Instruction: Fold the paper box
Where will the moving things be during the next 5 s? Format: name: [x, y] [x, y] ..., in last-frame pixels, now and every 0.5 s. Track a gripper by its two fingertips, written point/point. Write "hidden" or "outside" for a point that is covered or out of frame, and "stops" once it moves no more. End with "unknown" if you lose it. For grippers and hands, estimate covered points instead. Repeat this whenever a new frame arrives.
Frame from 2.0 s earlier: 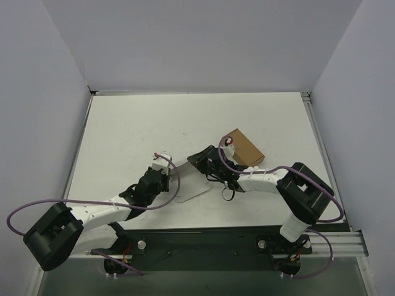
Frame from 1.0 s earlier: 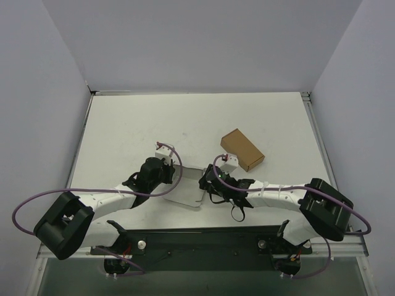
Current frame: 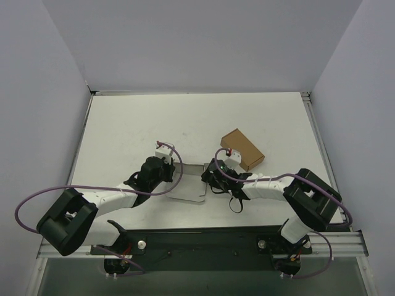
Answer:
white paper box: [188, 181] [188, 181] [189, 182] [190, 183] [191, 183] [192, 181] [192, 177] [189, 182] [187, 186] [188, 190] [190, 193]
robot's left gripper: [173, 167]/[174, 167] [172, 166]/[173, 166] [172, 165]/[173, 166] [177, 167]/[178, 168] [177, 167]/[178, 168] [178, 169]/[179, 169] [169, 165]/[182, 171] [171, 163]/[183, 171] [178, 167]/[185, 172] [184, 171]/[186, 173] [187, 172]/[188, 175]
robot's right gripper: [203, 175]/[212, 180] [202, 175]/[210, 178] [200, 175]/[208, 177] [194, 170]/[202, 173] [207, 174]/[218, 177] [211, 183]/[222, 183] [209, 184]/[211, 183] [209, 190]/[211, 189] [208, 191]/[210, 190] [211, 193]/[213, 192] [212, 198]/[214, 196]

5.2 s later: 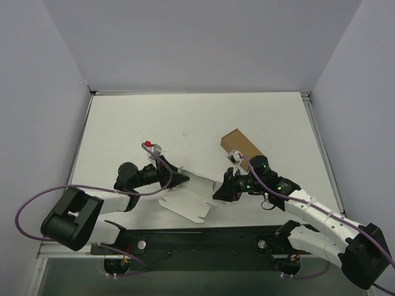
white paper box: [190, 194] [190, 195] [191, 196] [190, 190] [189, 185] [188, 186] stops
robot's left gripper: [188, 174]/[189, 177] [189, 176]/[190, 178] [190, 181]/[190, 183] [186, 172]/[187, 175] [176, 168]/[178, 170] [176, 168]/[179, 170] [176, 167]/[179, 170] [177, 169]/[180, 172] [178, 171]/[181, 174] [177, 172]/[181, 175] [173, 170]/[176, 172]
robot's right gripper: [213, 196]/[214, 194] [216, 195]/[217, 193] [215, 202]/[215, 200] [217, 189]/[226, 182] [210, 189]/[221, 189] [206, 181]/[215, 184] [204, 183]/[211, 186] [203, 180]/[208, 183] [198, 184]/[202, 186] [193, 187]/[197, 189] [203, 171]/[214, 173]

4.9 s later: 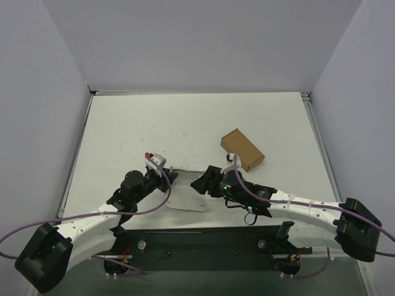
robot's right gripper: [192, 183]/[203, 185] [224, 164]/[235, 168] [209, 177]/[215, 177] [204, 181]/[207, 181] [203, 183]/[206, 182] [199, 185]/[204, 181] [200, 184]/[206, 180] [200, 180]/[205, 177] [200, 178]/[204, 176] [198, 177]/[205, 174] [197, 175]/[203, 172]

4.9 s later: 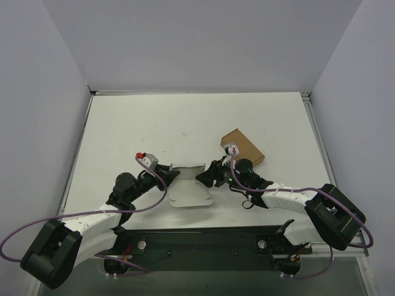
white paper box: [188, 184] [189, 184] [189, 183] [190, 183] [191, 182] [192, 183] [193, 183] [196, 182] [200, 180] [202, 179] [203, 178]
robot's left gripper: [177, 168]/[180, 171] [177, 168]/[180, 171] [177, 168]/[180, 171] [178, 169]/[181, 172] [178, 168]/[181, 171] [180, 169]/[183, 172] [180, 169]/[183, 172] [181, 168]/[184, 171] [185, 167]/[188, 169] stops
robot's right gripper: [197, 176]/[204, 173] [197, 174]/[203, 172] [198, 173]/[203, 172] [199, 173]/[203, 172] [199, 172]/[207, 170] [199, 172]/[205, 170] [201, 171]/[205, 169] [203, 170]/[209, 169] [210, 167]/[215, 167] [213, 165]/[218, 166] [214, 166]/[218, 166]

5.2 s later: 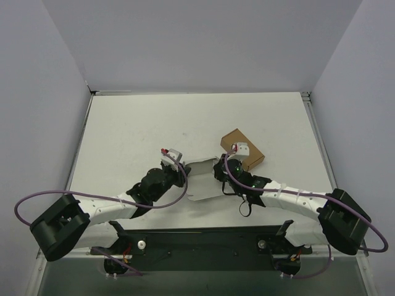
white paper box: [203, 178] [201, 183] [201, 186] [201, 186] stops
robot's left gripper: [187, 166]/[190, 168] [186, 171]/[189, 172] [186, 172]/[189, 174] [186, 172]/[188, 174] [186, 172]/[188, 174] stops
robot's right gripper: [216, 166]/[220, 166] [222, 166]/[230, 166] [226, 172]/[235, 173] [214, 175]/[221, 174] [212, 173]/[218, 172] [211, 173]/[215, 172] [210, 175]/[214, 174] [209, 176]/[213, 175] [208, 176]/[212, 176] [208, 174]/[212, 174] [209, 173]/[213, 173]

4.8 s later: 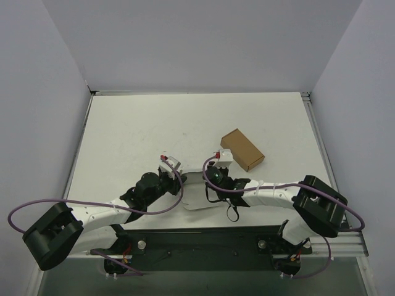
robot's left gripper: [184, 175]/[186, 177] [184, 175]/[187, 177] [183, 172]/[186, 173] [183, 173]/[186, 175] [176, 171]/[190, 181] [168, 166]/[183, 171] [172, 173]/[184, 174] [174, 172]/[183, 173] [176, 174]/[182, 174] [178, 172]/[185, 173] [172, 166]/[184, 168]
robot's right gripper: [209, 173]/[213, 173] [209, 173]/[213, 173] [217, 177]/[232, 177] [218, 184]/[233, 184] [216, 182]/[230, 181] [217, 174]/[229, 176] [207, 172]/[216, 175] [206, 172]/[215, 175] [207, 171]/[213, 173] [210, 170]/[213, 171] [211, 171]/[222, 172]

